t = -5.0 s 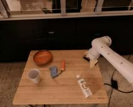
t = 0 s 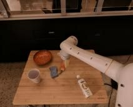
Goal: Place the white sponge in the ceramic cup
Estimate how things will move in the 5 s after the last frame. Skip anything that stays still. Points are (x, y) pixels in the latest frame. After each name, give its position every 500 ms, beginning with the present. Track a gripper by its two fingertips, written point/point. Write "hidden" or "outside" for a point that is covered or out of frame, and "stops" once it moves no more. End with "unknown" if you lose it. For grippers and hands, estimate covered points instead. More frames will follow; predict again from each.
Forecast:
robot gripper: (66, 68)/(61, 58) (65, 69)/(60, 59) (64, 69)/(59, 59) (63, 69)/(58, 60) (62, 70)/(57, 60) (62, 70)/(56, 61) (61, 70)/(54, 61) (60, 70)/(53, 62) (59, 71)/(52, 62) (58, 71)/(51, 63) (57, 71)/(50, 63)

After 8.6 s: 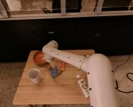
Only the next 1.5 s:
robot gripper: (53, 68)/(44, 60) (54, 67)/(43, 60) (59, 68)/(43, 64) (59, 70)/(47, 66)

